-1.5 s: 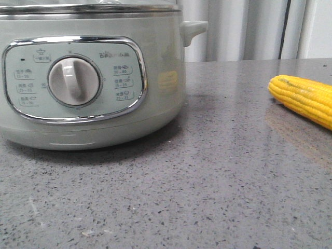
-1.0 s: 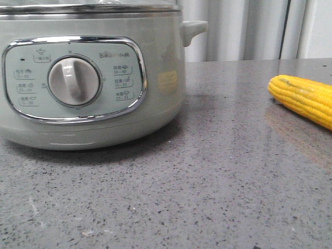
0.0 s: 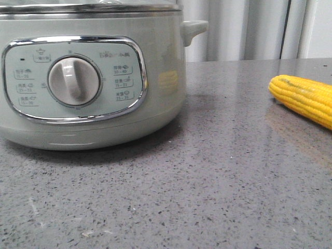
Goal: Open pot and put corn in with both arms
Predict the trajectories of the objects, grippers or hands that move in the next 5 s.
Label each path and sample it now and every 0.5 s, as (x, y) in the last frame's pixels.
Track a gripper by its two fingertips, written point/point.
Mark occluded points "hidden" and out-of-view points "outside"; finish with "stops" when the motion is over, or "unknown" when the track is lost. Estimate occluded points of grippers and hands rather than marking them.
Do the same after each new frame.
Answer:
glass pot lid: (80, 4) (80, 4) (80, 4) (80, 4) (80, 4) (80, 4) (80, 4) (79, 4) (74, 2) hidden hidden
pale green electric pot: (83, 78) (83, 78) (83, 78) (83, 78) (83, 78) (83, 78) (83, 78) (82, 78) (76, 79) stops

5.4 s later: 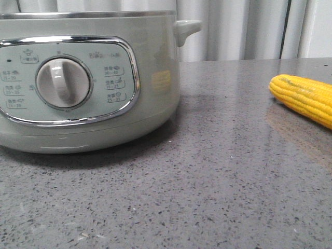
yellow corn cob: (310, 101) (310, 101) (310, 101) (310, 101) (310, 101) (310, 101) (310, 101) hidden hidden (99, 5) hidden
right gripper: outside outside outside outside outside (307, 80)/(331, 71) (308, 110)/(329, 100) outside outside (128, 5)/(122, 1) outside

